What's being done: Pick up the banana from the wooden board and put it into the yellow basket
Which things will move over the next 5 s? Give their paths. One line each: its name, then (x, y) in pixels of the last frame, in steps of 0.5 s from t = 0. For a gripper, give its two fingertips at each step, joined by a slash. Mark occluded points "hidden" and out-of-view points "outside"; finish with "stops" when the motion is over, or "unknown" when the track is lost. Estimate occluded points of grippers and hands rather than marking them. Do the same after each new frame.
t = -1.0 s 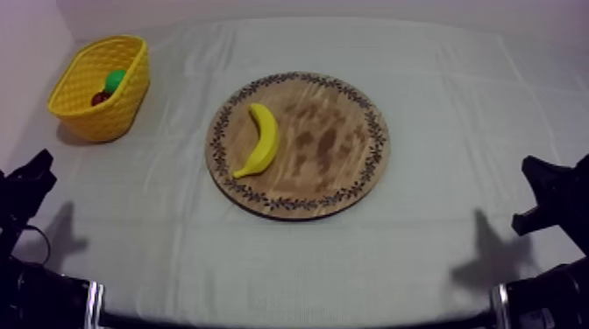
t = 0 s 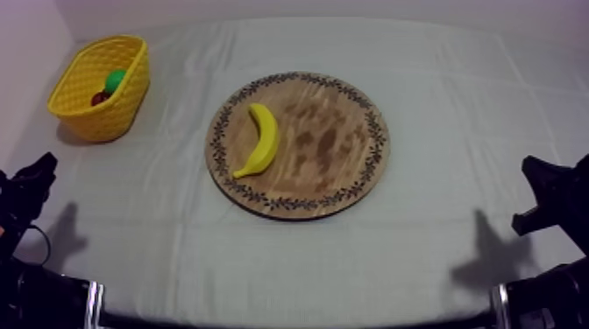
yellow banana: (263, 142) (263, 142) (263, 142) (263, 142) (263, 142) (263, 142) (263, 142) (262, 142) (252, 121) (214, 102) (160, 94)
robot's left gripper: (52, 159)/(52, 159) (54, 134)/(54, 134) (83, 72)/(83, 72) (166, 36)/(166, 36) (206, 66)/(223, 66) (205, 78)/(268, 78) (223, 121)/(281, 128) (237, 137)/(279, 145) (247, 129)/(268, 132) (178, 48)/(202, 46) (94, 22)/(114, 19)

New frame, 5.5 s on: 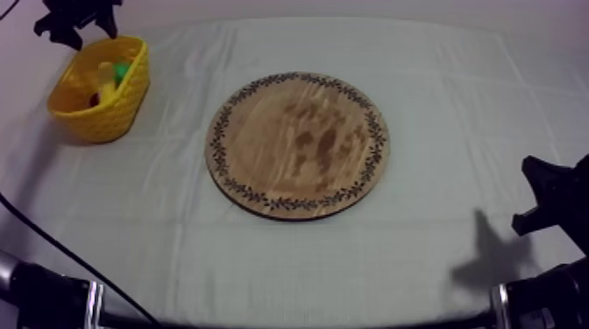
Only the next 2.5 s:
dark red toy fruit: (98, 101) (108, 79) stops
robot's left gripper: (74, 44)/(112, 35) (61, 49)/(92, 38) (59, 84)/(60, 84) (53, 154)/(53, 154) (58, 169)/(59, 169) (55, 158)/(55, 158)

